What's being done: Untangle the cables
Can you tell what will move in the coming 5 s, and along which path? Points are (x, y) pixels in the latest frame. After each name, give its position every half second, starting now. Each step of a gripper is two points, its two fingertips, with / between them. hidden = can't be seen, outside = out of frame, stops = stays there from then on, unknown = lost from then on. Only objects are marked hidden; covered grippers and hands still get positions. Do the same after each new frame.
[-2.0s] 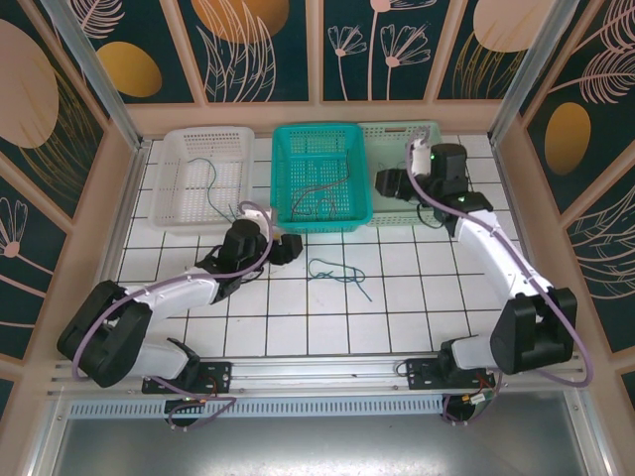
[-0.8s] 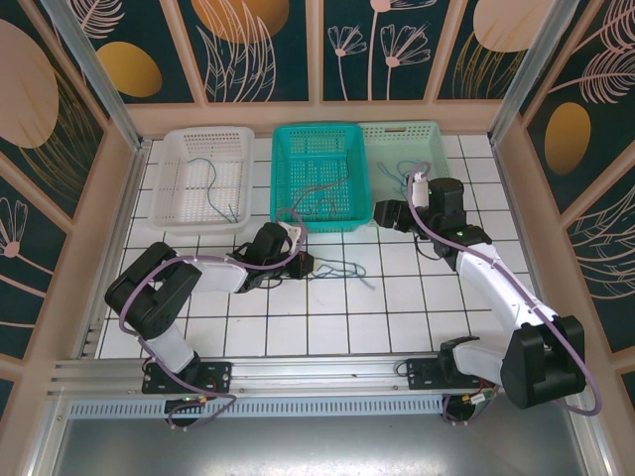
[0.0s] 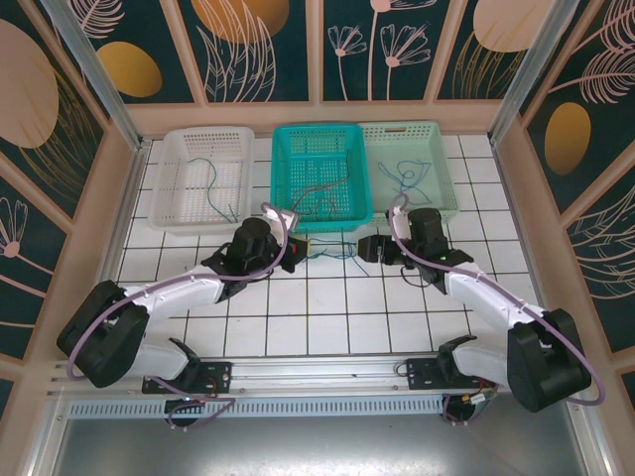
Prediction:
green cable: (326, 249) (324, 247) (325, 248) (325, 245) (313, 237) (311, 265) (316, 268) (320, 271) stops
blue cable: (345, 255) (344, 251) (345, 251) (346, 246) (358, 235) (383, 219) (371, 219) (359, 219) (346, 222) (341, 221) (338, 223)
robot's left gripper: (308, 243)/(308, 243) (305, 243)/(305, 243) (306, 243)/(306, 243) (306, 243)/(306, 243) (293, 230)/(294, 230) (289, 260)/(290, 260) (292, 264)/(314, 272) (291, 226)/(316, 240) (321, 211)/(337, 223) (335, 209)/(336, 210) (331, 204)/(332, 204)
robot's right gripper: (358, 245)/(375, 245) (354, 260)/(371, 259) (351, 266)/(365, 266) (354, 265)/(354, 265) (367, 257)/(367, 257) (384, 239)/(384, 239) (372, 237)/(372, 237) (368, 239)/(368, 239) (350, 245)/(350, 245) (341, 246)/(341, 246) (362, 232)/(362, 232)

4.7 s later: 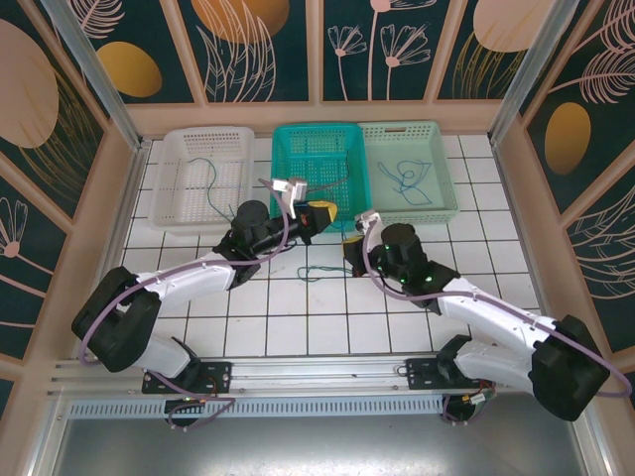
blue cable: (339, 221) (338, 224) (324, 223) (321, 224) (353, 221) (371, 207) (388, 192) (399, 184) stops
robot's left gripper: (334, 206)/(335, 207) (327, 208)/(327, 208) (301, 206)/(302, 206) (289, 199)/(291, 199) (240, 182)/(270, 184) (244, 198)/(275, 199) (246, 203)/(277, 204) (265, 221)/(290, 222) (295, 259)/(312, 263) (310, 262)/(322, 266) (314, 265)/(323, 268)
robot's right gripper: (344, 243)/(344, 243) (372, 223)/(372, 223) (354, 235)/(354, 235) (347, 238)/(347, 238) (377, 211)/(377, 211) (417, 193)/(417, 193) (406, 201)/(419, 205) (401, 178)/(419, 182) (389, 203)/(407, 206) (389, 200)/(407, 203) (391, 198)/(410, 201)

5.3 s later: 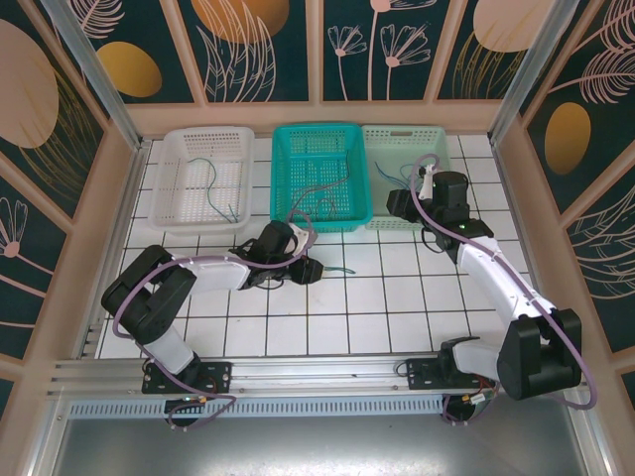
green cable: (322, 272) (325, 263) (328, 254) (327, 255) (325, 257) stops
robot's left gripper: (314, 268)/(323, 271) (320, 264)/(320, 264) (328, 245)/(328, 246) (328, 254)/(328, 254) (326, 258)/(327, 258) (328, 262)/(328, 262) (328, 264)/(328, 264) (311, 246)/(329, 257) (277, 220)/(307, 233) (296, 233)/(318, 241) (304, 243)/(319, 246)
robot's right gripper: (392, 197)/(411, 200) (380, 206)/(399, 205) (352, 242)/(372, 228) (341, 252)/(359, 232) (338, 261)/(352, 240) (334, 265)/(346, 244) (335, 255)/(338, 251) (337, 252)/(338, 251) (341, 246)/(341, 245) (346, 244)/(346, 244) (350, 240)/(351, 240)

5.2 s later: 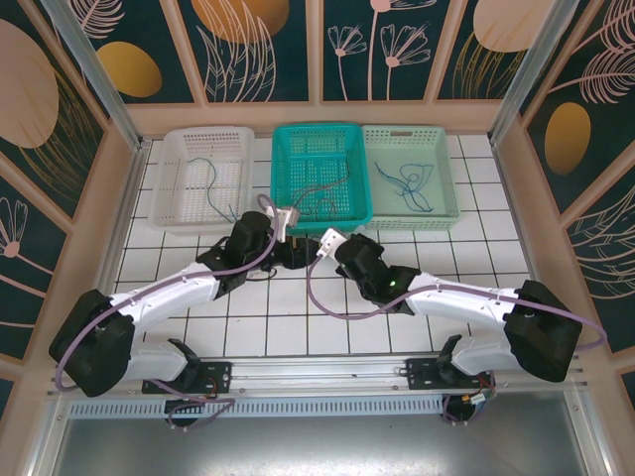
green cable: (320, 255) (321, 254) (333, 250) (343, 245) (345, 241) (346, 236) (351, 207) (348, 196) (331, 211) (307, 220) (307, 225)
robot's left gripper: (308, 245)/(321, 247) (315, 245)/(323, 245) (319, 250)/(319, 250) (319, 266)/(319, 266) (320, 272)/(320, 273) (312, 270)/(313, 271) (311, 268)/(312, 268) (258, 231)/(292, 244) (225, 198)/(266, 205) (305, 204)/(330, 230) (320, 214)/(330, 226)
robot's right gripper: (350, 239)/(351, 239) (350, 235)/(351, 234) (354, 226)/(354, 226) (390, 205)/(390, 204) (390, 192)/(391, 192) (384, 189)/(384, 189) (382, 181)/(383, 181) (374, 149)/(375, 149) (366, 166)/(366, 166) (338, 180)/(338, 179) (332, 184)/(332, 183)

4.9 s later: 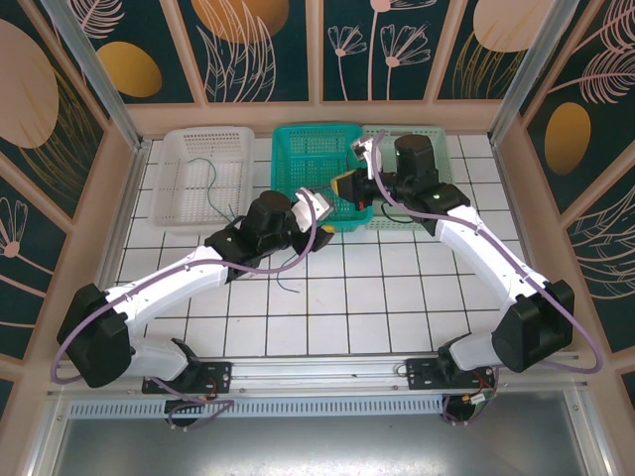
green cable: (308, 225) (303, 224) (253, 192) (213, 180) (208, 187) stops
robot's left gripper: (318, 212)/(331, 228) (320, 216)/(320, 216) (257, 174)/(257, 174) (209, 162)/(210, 162) (205, 171)/(205, 171) (206, 177)/(207, 177) (195, 176)/(215, 178) (175, 167)/(212, 164) (176, 196)/(213, 193) (173, 208)/(210, 205) (173, 217)/(209, 213)
robot's right gripper: (332, 184)/(333, 183) (331, 181)/(339, 175) (358, 168)/(387, 163) (376, 182)/(406, 181) (386, 191)/(417, 192) (394, 193)/(427, 195) (397, 194)/(430, 196) (427, 215)/(462, 220) stops

